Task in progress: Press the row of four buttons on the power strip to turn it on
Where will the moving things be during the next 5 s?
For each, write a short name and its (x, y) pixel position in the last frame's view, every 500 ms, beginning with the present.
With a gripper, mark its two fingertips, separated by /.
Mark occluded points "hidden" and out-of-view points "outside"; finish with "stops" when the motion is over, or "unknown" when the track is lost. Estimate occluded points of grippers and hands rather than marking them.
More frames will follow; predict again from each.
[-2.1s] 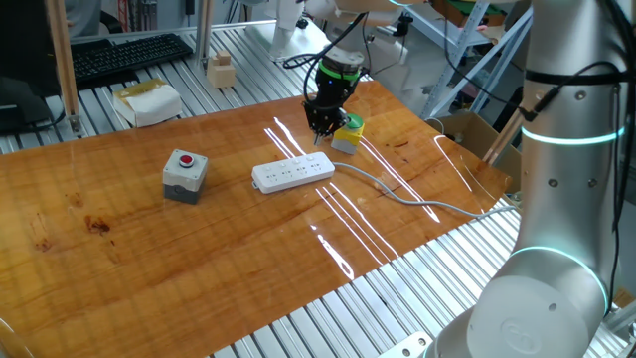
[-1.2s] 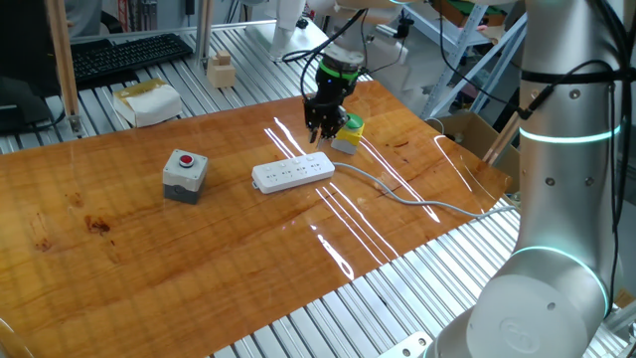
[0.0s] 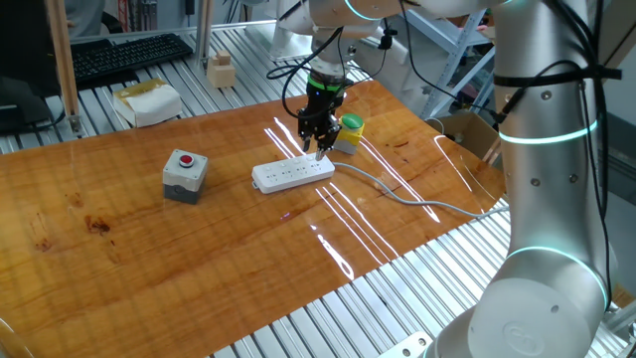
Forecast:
gripper: (306, 151)/(317, 158) (306, 152)/(317, 158) (306, 152)/(317, 158) (308, 153)/(315, 158) (308, 154)/(314, 157) (306, 151)/(316, 159) (309, 151)/(320, 158) (311, 150)/(326, 160) (311, 155)/(327, 166) stops

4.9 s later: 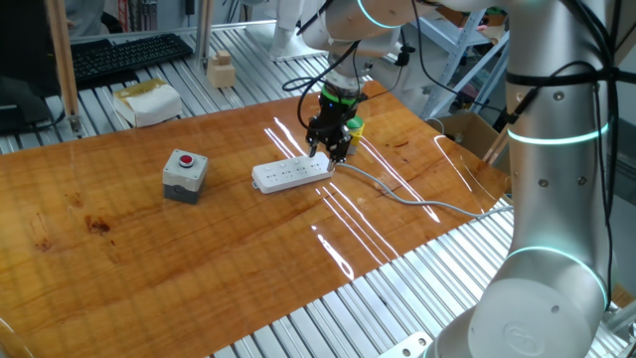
gripper: (313, 157)/(329, 169) (312, 157)/(328, 170) (311, 160)/(327, 173) (313, 158)/(329, 170) (309, 159)/(324, 172) (302, 162)/(317, 176) stops

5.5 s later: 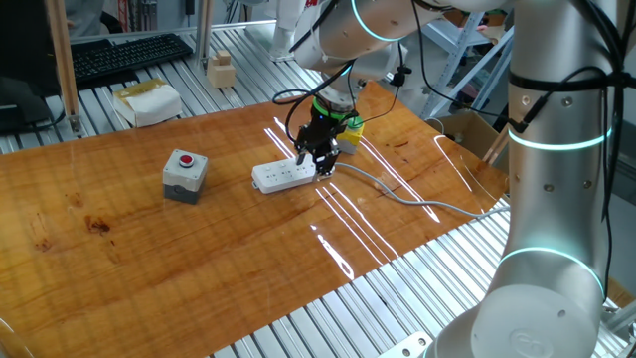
gripper: (300, 165)/(314, 180) (300, 164)/(314, 179) (297, 162)/(315, 180) (296, 161)/(315, 180) (295, 161)/(314, 180) (294, 163)/(313, 182) (293, 165)/(312, 185) (296, 163)/(315, 182) (291, 162)/(309, 182) (282, 163)/(300, 183) (282, 167)/(300, 187)

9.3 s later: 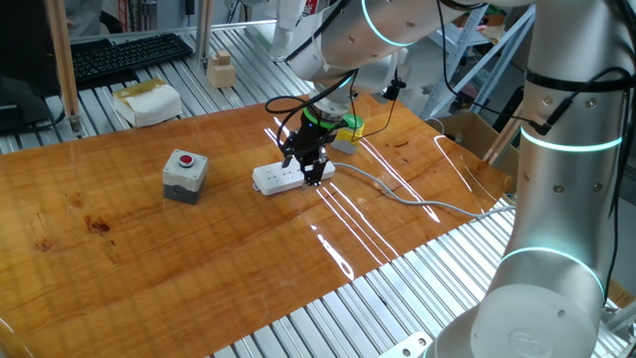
gripper: (285, 168)/(302, 190) (285, 168)/(302, 190) (284, 168)/(301, 189) (284, 167)/(301, 189) (281, 170)/(298, 192) (282, 168)/(299, 189) (274, 162)/(295, 189) (268, 165)/(288, 192) (266, 167)/(286, 194) stops

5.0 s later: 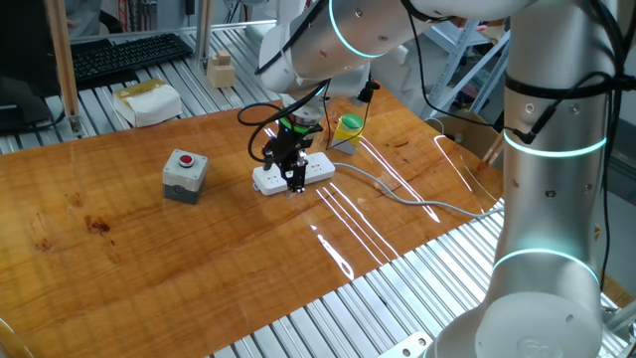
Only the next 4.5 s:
gripper: (267, 170)/(288, 197) (267, 170)/(287, 197) (267, 170)/(288, 197) (268, 172)/(289, 200) (269, 176)/(288, 205) (269, 172)/(289, 199) (269, 172)/(290, 199) (269, 172)/(289, 199) (269, 172)/(289, 199) (272, 158)/(292, 180)

